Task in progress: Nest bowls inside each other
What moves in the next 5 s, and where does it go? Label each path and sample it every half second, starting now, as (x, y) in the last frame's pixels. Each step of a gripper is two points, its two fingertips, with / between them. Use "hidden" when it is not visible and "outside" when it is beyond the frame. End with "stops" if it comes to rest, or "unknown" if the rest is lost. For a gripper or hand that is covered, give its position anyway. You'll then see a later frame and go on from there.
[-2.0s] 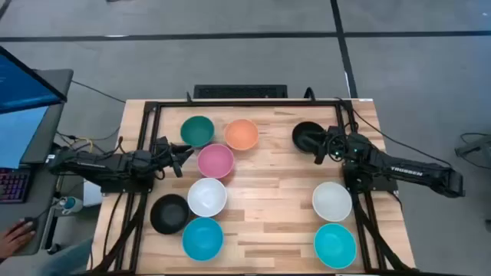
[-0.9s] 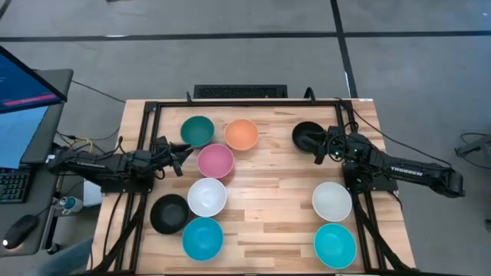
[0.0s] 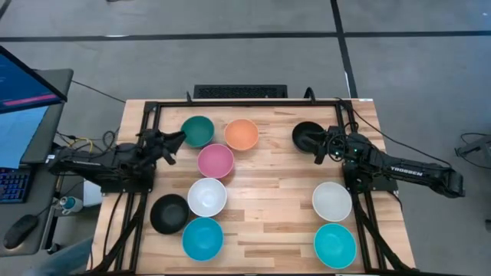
small black bowl: (308, 137) (308, 137) (308, 137) (308, 137) (308, 137) (308, 137) (308, 137) (308, 137) (299, 145) (289, 153) (279, 161)
robot's right gripper: (301, 140)/(305, 133) (303, 135)/(306, 132) (314, 117)/(315, 115) (306, 124)/(312, 119) (302, 141)/(309, 133) (289, 152)/(297, 145) (292, 153)/(301, 145) (295, 154)/(303, 147) (299, 152)/(299, 151) (290, 160)/(291, 160) (268, 184)/(269, 184)

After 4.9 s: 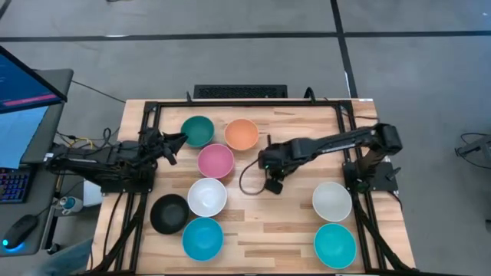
small black bowl: (282, 159) (271, 167) (261, 176) stops
dark green bowl: (197, 132) (197, 132) (197, 132) (197, 132) (197, 132) (197, 132) (197, 132) (198, 129) (198, 128) (195, 124) (209, 124)
robot's left gripper: (187, 134)/(189, 137) (192, 142)/(194, 146) (194, 146)/(195, 150) (199, 163)/(200, 168) (194, 145)/(194, 151) (191, 142)/(190, 147) (194, 143)/(193, 148) (193, 137)/(193, 142) (198, 138)/(197, 143) (195, 140)/(195, 141) (211, 136)/(211, 136)
robot's right gripper: (273, 178)/(273, 177) (254, 199)/(254, 198) (246, 199)/(249, 189) (240, 151)/(248, 140) (243, 129)/(249, 118) (243, 105)/(251, 95) (244, 102)/(253, 93) (246, 102)/(255, 93) (248, 109)/(256, 99) (251, 104)/(260, 95) (263, 98)/(272, 90)

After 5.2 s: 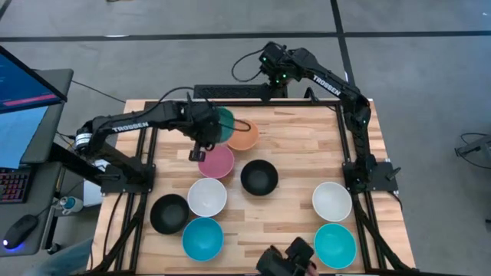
dark green bowl: (216, 125) (242, 169) (253, 170) (261, 172) (260, 174) (260, 173) (261, 170) stops
robot's left gripper: (215, 145)/(215, 145) (230, 186)/(230, 186) (248, 180)/(248, 180) (250, 187)/(250, 187) (253, 186)/(252, 188) (255, 182)/(253, 186) (256, 182)/(256, 182) (257, 181)/(257, 182) (259, 180)/(258, 184) (252, 153)/(251, 157) (238, 137)/(237, 141)
robot's right gripper: (267, 93)/(276, 85) (276, 77)/(286, 71) (281, 74)/(291, 68) (283, 74)/(293, 67) (283, 76)/(293, 69) (283, 76)/(293, 69) (284, 76)/(294, 69) (286, 77)/(296, 70) (286, 77)/(296, 70) (283, 89)/(291, 80) (284, 103)/(290, 91)

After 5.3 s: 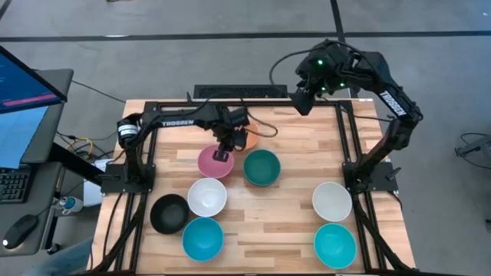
orange bowl: (242, 134) (242, 134) (242, 134) (242, 135) (241, 135) (241, 134) (245, 123) (253, 129) (262, 154) (264, 162) (265, 159)
robot's left gripper: (234, 147)/(233, 150) (240, 151)/(239, 154) (241, 149)/(239, 152) (241, 144)/(239, 153) (239, 145)/(238, 153) (241, 147)/(240, 150) (236, 144)/(236, 144) (248, 149)/(248, 149) (249, 172)/(249, 172) (252, 176)/(252, 176) (252, 174)/(250, 176)
robot's right gripper: (290, 97)/(298, 86) (292, 97)/(300, 85) (292, 97)/(300, 86) (292, 97)/(300, 86) (292, 97)/(300, 86) (293, 98)/(301, 87) (294, 97)/(302, 86) (305, 84)/(315, 74) (309, 82)/(318, 72) stops

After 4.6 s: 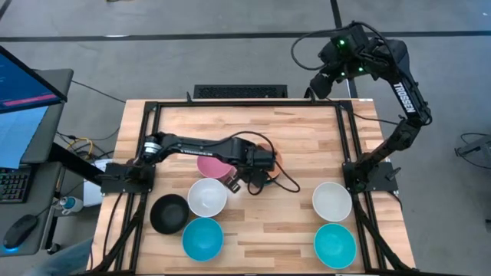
dark green bowl: (262, 168) (264, 166) (266, 164) (266, 161) (268, 159) stops
robot's left gripper: (252, 175)/(251, 176) (254, 173)/(252, 175) (260, 170)/(260, 170) (260, 169)/(259, 171) (261, 170)/(261, 170) (265, 167)/(265, 168) (266, 166)/(264, 170) (270, 165)/(268, 171) (251, 143)/(249, 149) (221, 138)/(219, 143) (210, 141)/(210, 146)

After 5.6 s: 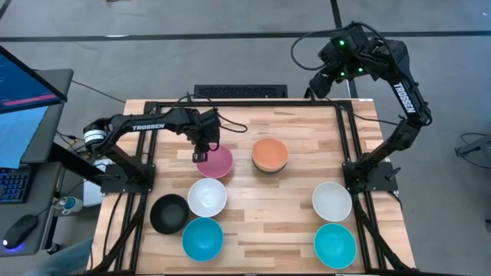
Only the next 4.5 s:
pink bowl: (215, 162) (216, 163) (216, 163) (215, 153) (233, 151) (251, 150) (269, 149) (269, 151) (268, 154) (268, 156)
robot's left gripper: (208, 145)/(208, 150) (210, 145)/(210, 150) (211, 148)/(211, 152) (216, 135)/(216, 135) (249, 130)/(249, 130) (267, 132)/(267, 132) (270, 131)/(270, 131) (269, 133)/(269, 134) (269, 139)/(269, 139) (269, 140)/(269, 144)

